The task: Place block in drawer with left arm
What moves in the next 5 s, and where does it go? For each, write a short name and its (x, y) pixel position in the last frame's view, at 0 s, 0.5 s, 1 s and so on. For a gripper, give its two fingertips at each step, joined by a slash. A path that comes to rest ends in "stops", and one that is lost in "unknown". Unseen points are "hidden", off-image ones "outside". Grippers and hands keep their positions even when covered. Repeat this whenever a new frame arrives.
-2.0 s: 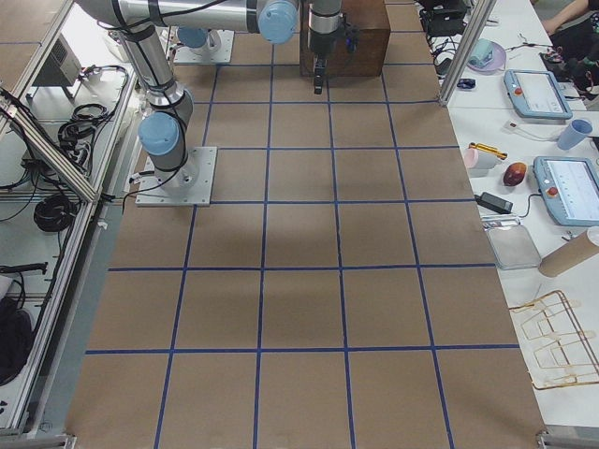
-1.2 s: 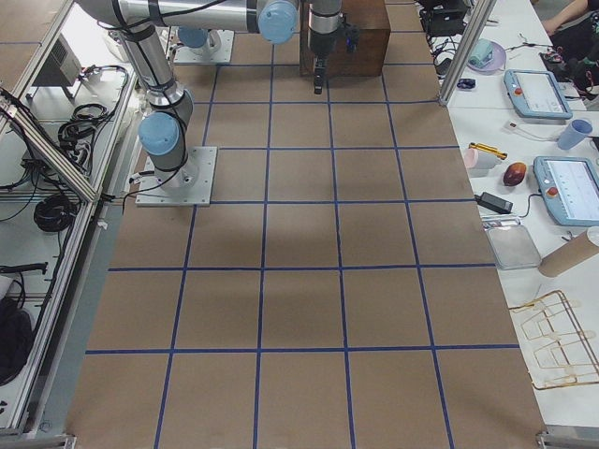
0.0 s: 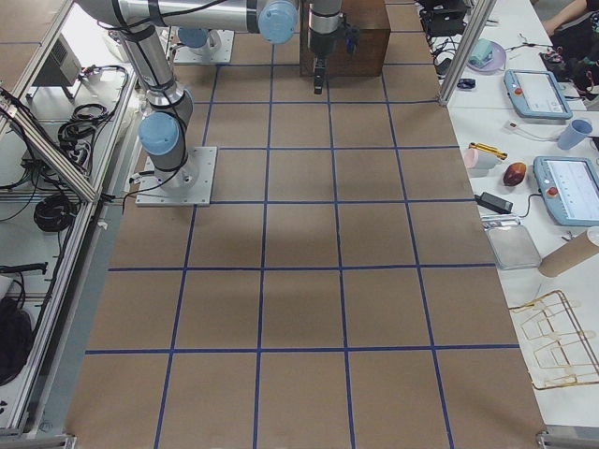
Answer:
robot's left gripper: outside outside outside outside outside outside outside (326, 2)/(330, 3) (326, 7)/(329, 8) stops

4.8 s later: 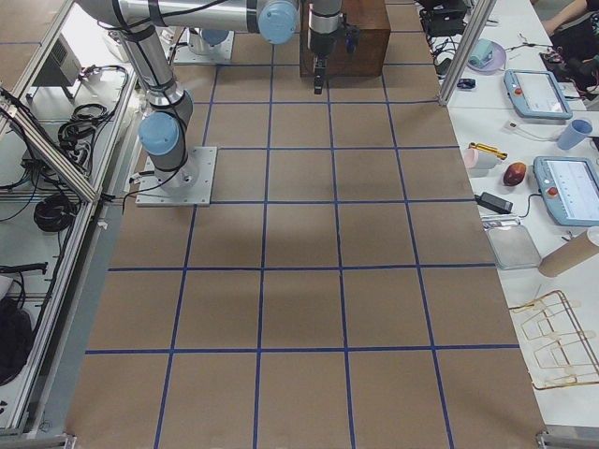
robot's left gripper: (327, 9)/(330, 9) (328, 7)/(331, 8) (327, 5)/(330, 6) (325, 2)/(328, 5) outside/(326, 2) outside outside stops

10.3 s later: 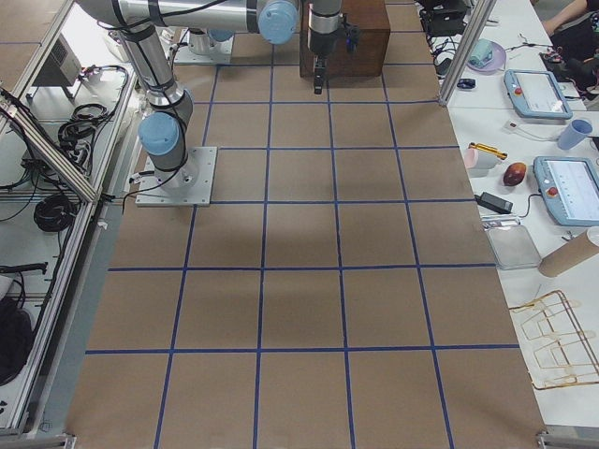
robot's left gripper: outside outside outside outside outside outside outside/(329, 1) outside outside outside outside

